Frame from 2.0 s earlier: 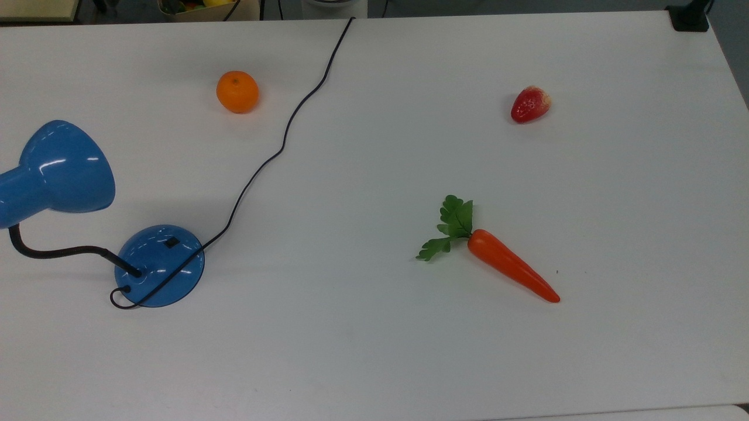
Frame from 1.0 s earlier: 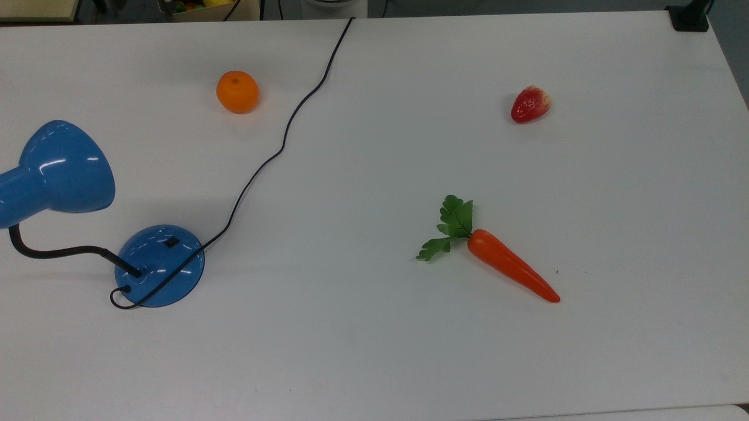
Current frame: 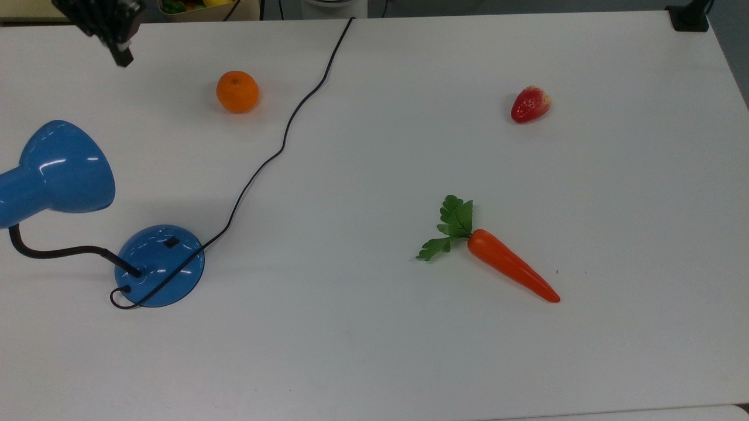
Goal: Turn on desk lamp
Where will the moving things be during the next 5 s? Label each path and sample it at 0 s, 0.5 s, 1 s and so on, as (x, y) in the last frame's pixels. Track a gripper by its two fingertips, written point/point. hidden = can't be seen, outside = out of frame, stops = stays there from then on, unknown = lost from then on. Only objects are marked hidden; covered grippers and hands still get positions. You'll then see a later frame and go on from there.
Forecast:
gripper: (125, 63)/(126, 63) (150, 146)/(150, 147) (164, 197)/(164, 197) (159, 223)/(160, 223) (158, 230)/(160, 232) (168, 237)/(173, 240) (173, 241)/(179, 244) (172, 246)/(177, 249) (172, 248)/(177, 250) (172, 252)/(175, 254) (168, 255)/(171, 256)

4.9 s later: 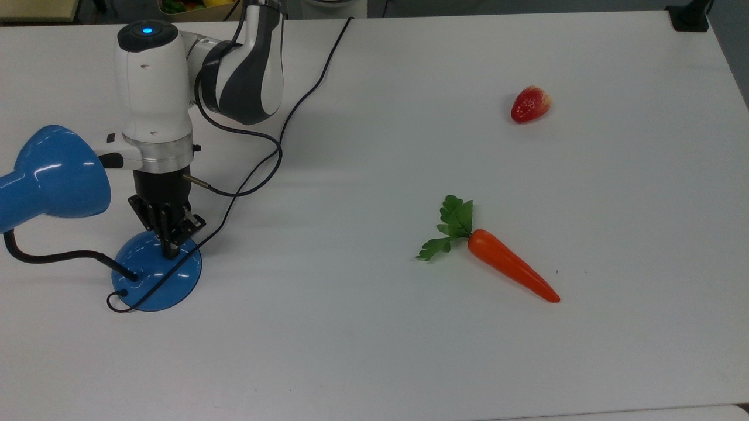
gripper: (170, 255)/(173, 256) (160, 253)/(163, 254) (163, 252)/(165, 253) (165, 251)/(167, 252) (166, 251)/(166, 251) (166, 251)/(166, 251) (165, 251)/(166, 251) (162, 251)/(163, 251) stops

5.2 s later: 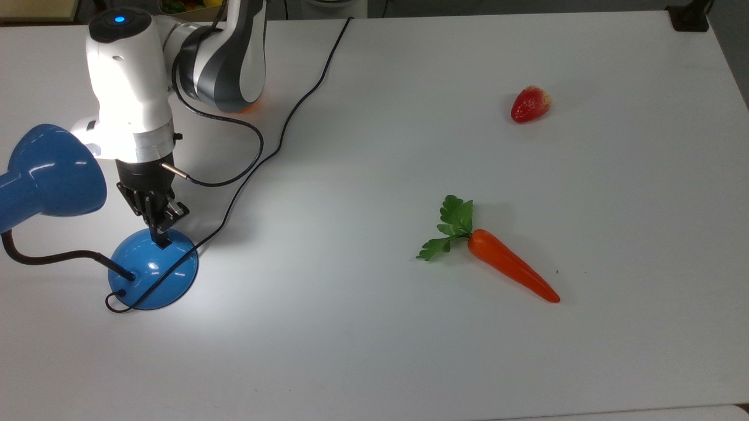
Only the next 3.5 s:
gripper: (160, 240)/(161, 240) (174, 219)/(174, 219) (197, 183)/(199, 183) (190, 101)/(220, 107) (177, 51)/(234, 61) (183, 30)/(242, 39) outside outside

